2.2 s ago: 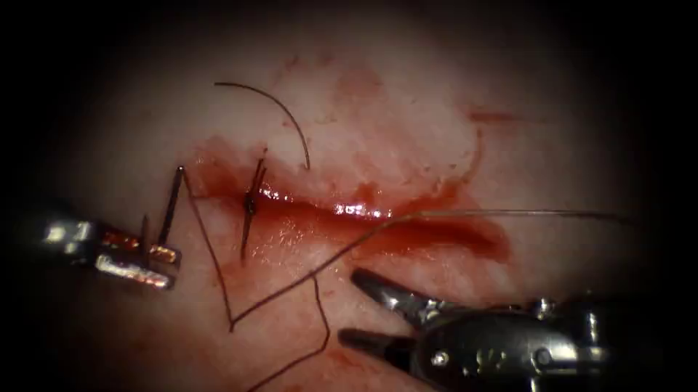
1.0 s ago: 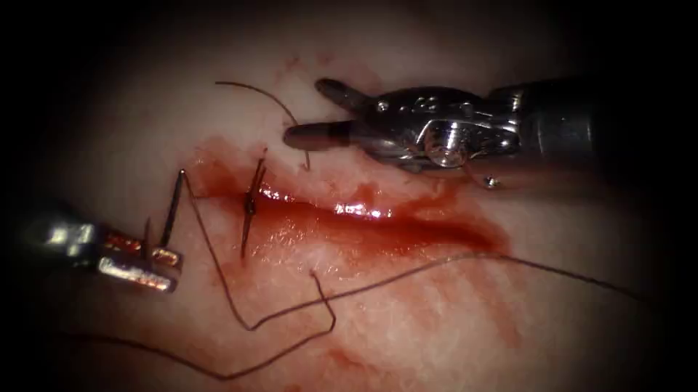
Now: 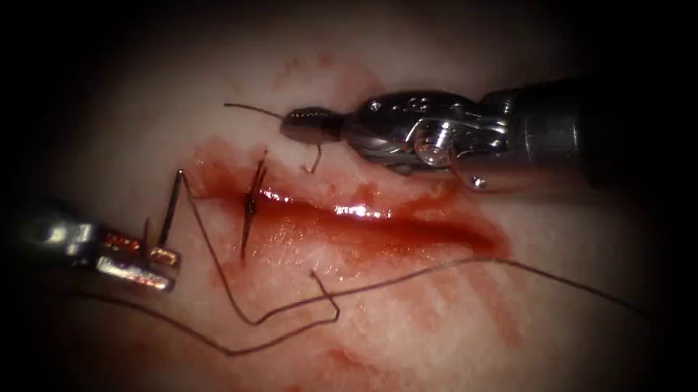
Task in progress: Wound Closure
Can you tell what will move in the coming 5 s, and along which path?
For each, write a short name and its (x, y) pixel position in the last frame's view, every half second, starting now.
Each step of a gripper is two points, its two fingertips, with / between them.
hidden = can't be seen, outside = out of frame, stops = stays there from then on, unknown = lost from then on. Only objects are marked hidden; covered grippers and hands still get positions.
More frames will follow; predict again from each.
curved suture needle: (164, 223) (165, 223) (168, 223) (170, 223) (245, 229) (376, 163) (422, 79) (385, 96) (349, 113) (339, 118) (335, 119)
dark suture thread: (318, 286) (316, 286) (316, 290) (317, 295) (293, 262) (361, 250) (380, 195) (378, 189) (376, 183) (374, 172) (373, 163)
left gripper: (179, 259)/(172, 285) (181, 259)/(174, 284) (183, 260)/(177, 286) (186, 261)/(179, 288) (268, 279)/(261, 310) (406, 197)/(398, 225) (448, 97)/(446, 115) (430, 63)/(436, 106) (412, 29)/(426, 98) (350, 9)/(361, 79) (280, 44)/(281, 128)
right gripper: (284, 119)/(281, 127) (311, 97)/(309, 106) (330, 66)/(313, 91) (347, 32)/(311, 79) (454, 0)/(424, 46) (486, 17)/(456, 63) (531, 21)/(496, 61) (531, 23)/(496, 63) (530, 26)/(496, 66) (506, 29)/(473, 72) (450, 53)/(420, 105)

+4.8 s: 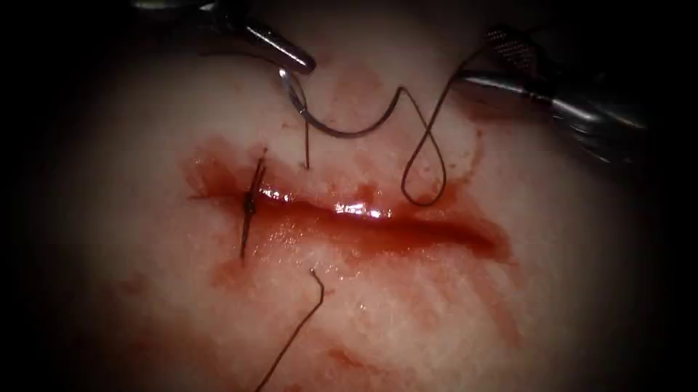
curved suture needle: (337, 120) (332, 118) (325, 128) (311, 112) (309, 104) (310, 105) (315, 110) (323, 116) (395, 107) (425, 103) (440, 104)
dark suture thread: (373, 164) (373, 161) (350, 159) (360, 148) (369, 144) (370, 145) (375, 153) (381, 162) (398, 163) (383, 154) (395, 153)
left gripper: (306, 0)/(313, 66) (240, 111)/(232, 220) (230, 166)/(220, 280) (228, 185)/(220, 297) (226, 187)/(219, 295) (228, 193)/(221, 297) (227, 196)/(220, 298) (225, 200)/(217, 299) (225, 202)/(217, 301) (228, 205)/(220, 304) (253, 229)/(240, 325)
right gripper: (489, 32)/(456, 76) (392, 86)/(367, 148) (340, 122)/(331, 149) (348, 123)/(347, 132) (400, 114)/(400, 122) (366, 70)/(353, 126) (337, 86)/(327, 133) (316, 118)/(314, 139) (382, 109)/(381, 125) (417, 69)/(410, 121) (495, 41)/(487, 108)

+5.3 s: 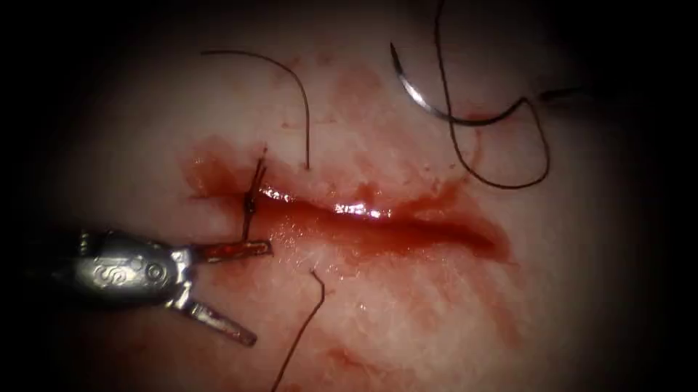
dark suture thread: (408, 155) (408, 155) (408, 155) (403, 151) (404, 153) (404, 161) (385, 171) (382, 173) (368, 178) (354, 188) (364, 208)
left gripper: (270, 247)/(254, 341) (284, 271)/(257, 360) (309, 327)/(280, 391) (311, 357)/(286, 391) (303, 385)/(289, 389) (305, 350)/(300, 366) (326, 309)/(321, 325) (330, 300)/(325, 315) (329, 253)/(289, 371) (308, 223)/(261, 379) (279, 212)/(242, 378)
right gripper: (551, 27)/(542, 98) (581, 171)/(574, 254) (447, 285)/(445, 371) (401, 274)/(398, 354) (387, 261)/(382, 341) (359, 251)/(354, 333) (316, 234)/(312, 320) (295, 267)/(295, 303) (315, 256)/(314, 272) (343, 230)/(343, 243) (353, 211)/(353, 223)

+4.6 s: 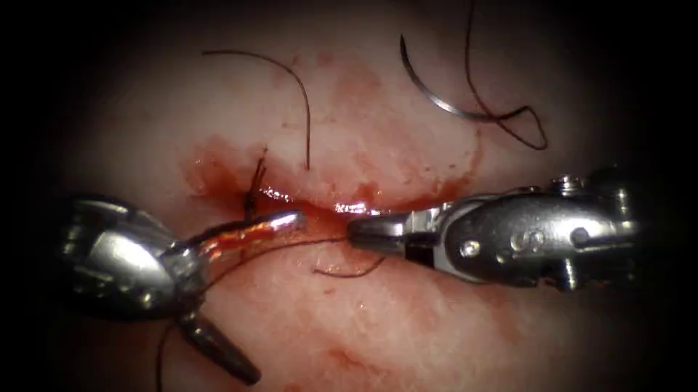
curved suture needle: (453, 100) (453, 100) (453, 100) (453, 97) (452, 100) (447, 101) (442, 97) (437, 92) (432, 87) stops
dark suture thread: (351, 191) (367, 212) (379, 227) (376, 214) (363, 193) (343, 152) (339, 138) (345, 147) (352, 157) (366, 170) (385, 191)
left gripper: (302, 219)/(256, 378) (274, 210)/(238, 378) (245, 215)/(221, 370) (218, 270)/(210, 332) (196, 270)/(195, 295) (185, 183)/(187, 205) (198, 149)/(200, 169) (224, 172)/(223, 191) (249, 195)/(247, 213) (282, 229)/(281, 243) (317, 266)/(316, 283)
right gripper: (349, 224)/(349, 237) (354, 207)/(354, 220) (360, 194)/(360, 206) (363, 192)/(363, 204) (366, 195)/(366, 206) (381, 179)/(376, 241) (363, 165)/(356, 243) (317, 161)/(312, 208) (271, 157)/(268, 174) (247, 145)/(243, 170) (221, 106)/(204, 184)

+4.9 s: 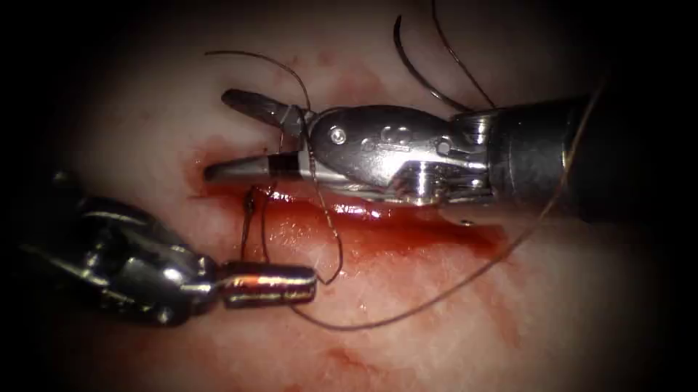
curved suture needle: (433, 86) (438, 84) (442, 78) (443, 78) (442, 79) (442, 73) stops
dark suture thread: (383, 195) (396, 177) (361, 133) (347, 135) (338, 132) (325, 131) (319, 135) (325, 136) (332, 135) (334, 132) (328, 129)
left gripper: (315, 278)/(314, 294) (324, 220)/(323, 240) (311, 109)/(309, 127) (292, 107)/(292, 124) (268, 117)/(270, 132) (250, 142)/(253, 156) (231, 172)/(233, 188) (232, 196)/(234, 212) (247, 210)/(248, 226) (257, 219)/(258, 234) (257, 220)/(259, 235)
right gripper: (224, 96)/(204, 174) (212, 148)/(204, 225) (211, 188)/(206, 261) (197, 211)/(199, 270) (194, 185)/(190, 255) (214, 154)/(206, 238) (229, 148)/(223, 229) (239, 138)/(232, 217) (250, 126)/(240, 200) (258, 103)/(240, 170) (258, 72)/(228, 128)

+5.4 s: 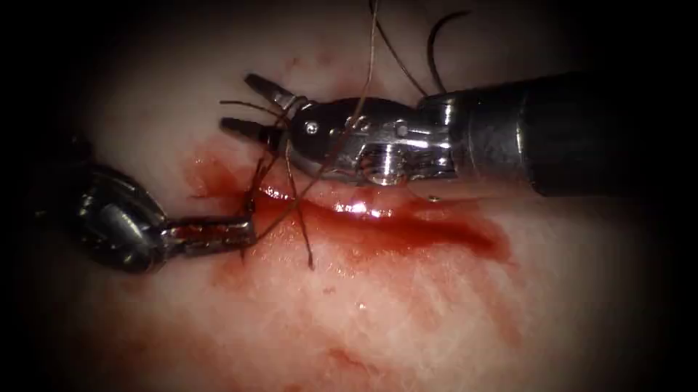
curved suture needle: (443, 68) (443, 68) (426, 19) (436, 8) (452, 6) (460, 6) stops
dark suture thread: (324, 130) (325, 135) (311, 150) (310, 167) (312, 185) (314, 193) (314, 194) (313, 197) stops
left gripper: (253, 225)/(254, 241) (245, 221)/(246, 236) (284, 52)/(286, 66) outside outside outside outside outside outside outside outside
right gripper: (245, 78)/(220, 124) (258, 110)/(253, 122) (281, 170)/(275, 181) (290, 212)/(283, 224) (295, 250)/(287, 264) (297, 282)/(290, 296) (293, 305)/(286, 317) (278, 330)/(272, 342) (274, 341)/(268, 352) (278, 343)/(272, 351) (281, 344)/(276, 351)

